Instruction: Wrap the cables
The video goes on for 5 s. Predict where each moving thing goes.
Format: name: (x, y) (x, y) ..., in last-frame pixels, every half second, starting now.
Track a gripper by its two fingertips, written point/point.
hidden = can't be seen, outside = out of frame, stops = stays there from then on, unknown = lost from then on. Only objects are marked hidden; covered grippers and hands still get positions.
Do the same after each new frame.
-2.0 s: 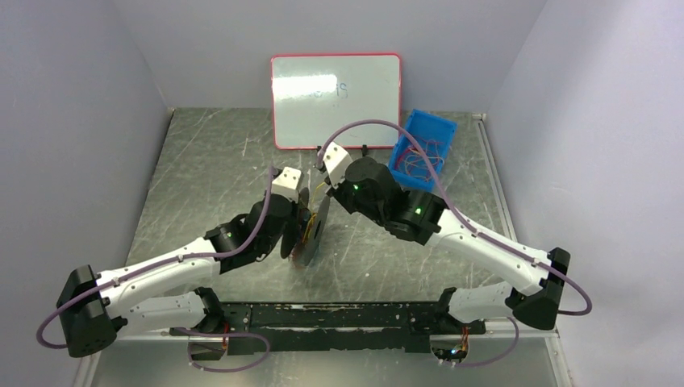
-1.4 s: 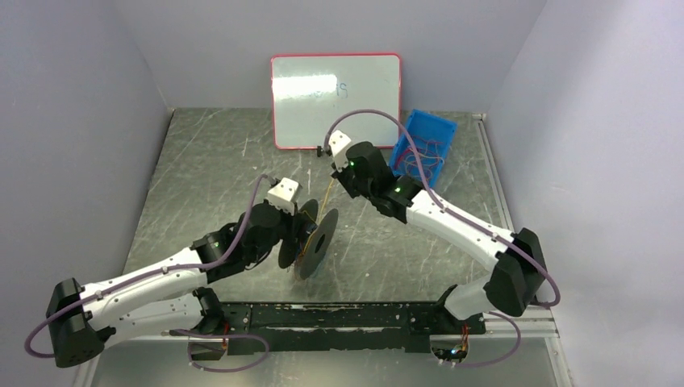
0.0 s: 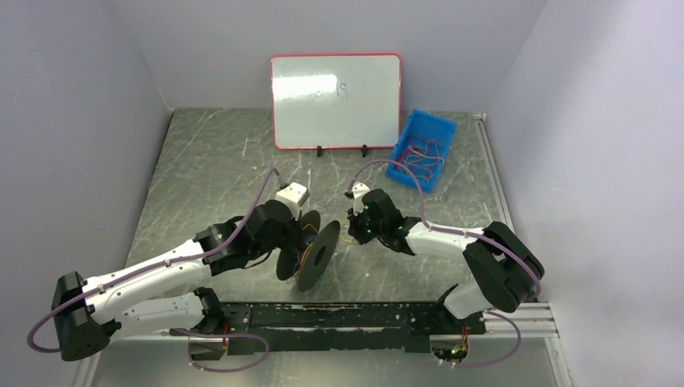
black cable spool: (308, 250) (303, 246) (298, 232) (301, 218) (309, 198) (313, 188) stops
thin yellow cable: (311, 244) (306, 238) (295, 225) (293, 212) (298, 194) (301, 185) hidden hidden hidden hidden hidden
robot's left gripper: (300, 229)/(301, 230) (292, 224)/(293, 224) (283, 209)/(284, 209) (276, 194)/(277, 194) (282, 174)/(282, 173) (285, 170)/(286, 170) (276, 167)/(277, 167) stops
robot's right gripper: (350, 231)/(350, 231) (346, 235)/(346, 235) (333, 240)/(333, 240) (319, 249)/(319, 249) (310, 265)/(310, 264) (310, 268)/(310, 268) (321, 260)/(325, 254) (345, 240)/(360, 227) (335, 239)/(353, 221) (337, 222)/(342, 216) (339, 224)/(342, 220)

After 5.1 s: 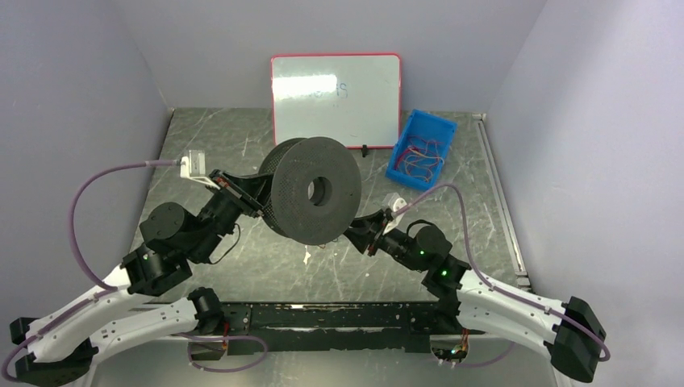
black cable spool: (309, 189) (313, 193) (316, 195) (315, 195) (315, 194) (314, 198) (316, 203) (318, 207) (321, 212) (334, 214) (339, 207)
thin yellow cable: hidden hidden hidden hidden (305, 190) (305, 196) (308, 203) (312, 210) (315, 217) (323, 220) (329, 224)
robot's left gripper: (279, 170)/(279, 170) (282, 173)/(283, 173) (286, 174)/(287, 174) (286, 173)/(286, 173) (287, 172)/(288, 172) (292, 178)/(293, 178) (285, 184)/(286, 184) (286, 193)/(287, 193) (300, 205)/(301, 205) (314, 218)/(315, 217) (327, 229)/(328, 229)
robot's right gripper: (340, 227)/(345, 220) (333, 222)/(339, 213) (323, 227)/(327, 218) (331, 225)/(331, 225) (336, 245)/(336, 245) (309, 259)/(309, 259) (304, 243)/(304, 243) (307, 237)/(307, 237) (318, 229)/(318, 229) (332, 230)/(332, 230) (350, 231)/(350, 231)

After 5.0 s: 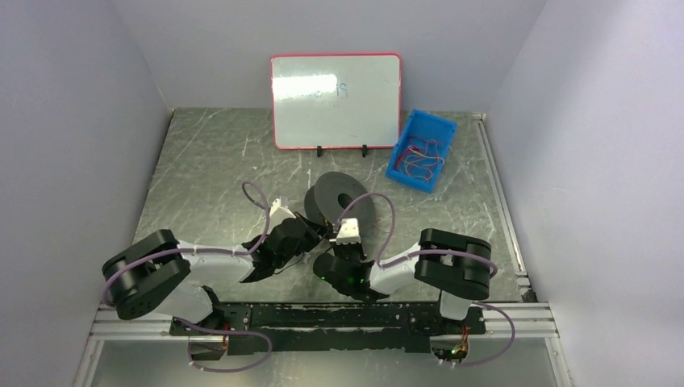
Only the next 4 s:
robot's left gripper: (328, 229)/(328, 229) (326, 244)/(331, 240) (322, 251)/(333, 243) (317, 250)/(329, 243) (306, 253)/(321, 246) (291, 244)/(316, 236) (272, 199)/(299, 190) (244, 181)/(273, 172) (227, 180)/(258, 175)
robot's right gripper: (350, 231)/(350, 231) (345, 233)/(350, 233) (340, 239)/(350, 238) (337, 244)/(351, 243) (330, 251)/(354, 246) (334, 242)/(363, 234) (358, 201)/(387, 201) (389, 182)/(418, 189) (404, 174)/(434, 182)

